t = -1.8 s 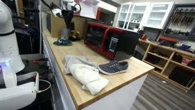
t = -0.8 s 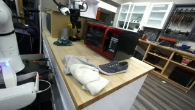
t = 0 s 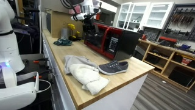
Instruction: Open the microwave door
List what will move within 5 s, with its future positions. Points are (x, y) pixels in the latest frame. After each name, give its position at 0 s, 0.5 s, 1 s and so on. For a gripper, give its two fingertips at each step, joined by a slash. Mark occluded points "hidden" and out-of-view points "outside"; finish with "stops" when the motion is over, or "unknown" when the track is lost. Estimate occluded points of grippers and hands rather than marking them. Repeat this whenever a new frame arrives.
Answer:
red and black microwave door: (97, 37) (97, 37) (97, 37) (97, 37) (97, 37) (97, 37) (97, 37) (96, 37) (95, 37) (93, 38) (92, 38)
gripper: (96, 39)/(88, 38) (105, 38)/(97, 38) (109, 40)/(101, 40) (109, 40)/(102, 39) (107, 39)/(104, 38) (107, 39)/(105, 38) (107, 39)/(105, 38) (107, 39)/(104, 38) (106, 39)/(104, 38) (98, 38)/(96, 37) (83, 43)/(78, 42)

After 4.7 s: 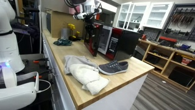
red and black microwave door: (92, 38) (92, 38) (92, 38) (92, 38) (92, 38) (92, 38) (92, 38) (92, 38) (90, 38) (85, 37) (80, 36)
gripper: (93, 40)/(90, 39) (81, 40)/(76, 39) (87, 26)/(80, 26) (99, 21)/(92, 21) (109, 22)/(103, 21) (109, 28)/(106, 27) (107, 30)/(107, 30) (102, 29)/(102, 29) (96, 29)/(96, 29) (91, 27)/(91, 27) (87, 27)/(87, 27)

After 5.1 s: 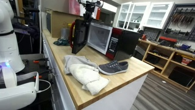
red and black microwave door: (79, 36) (76, 34) (73, 32) (71, 31) (70, 30) stops
gripper: (86, 27)/(86, 27) (81, 25)/(81, 25) (78, 24)/(78, 23) (76, 23)/(76, 23) (74, 21)/(74, 21) (73, 21)/(73, 21) (74, 21)/(74, 21) (84, 26)/(84, 26) (93, 33)/(93, 33) (95, 32)/(92, 31) (96, 26)/(89, 24)

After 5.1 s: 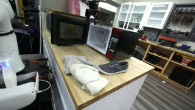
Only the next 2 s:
gripper: (95, 25)/(88, 23) (92, 20)/(86, 18) (91, 14)/(85, 13) (90, 9)/(84, 9) (89, 9)/(83, 9)

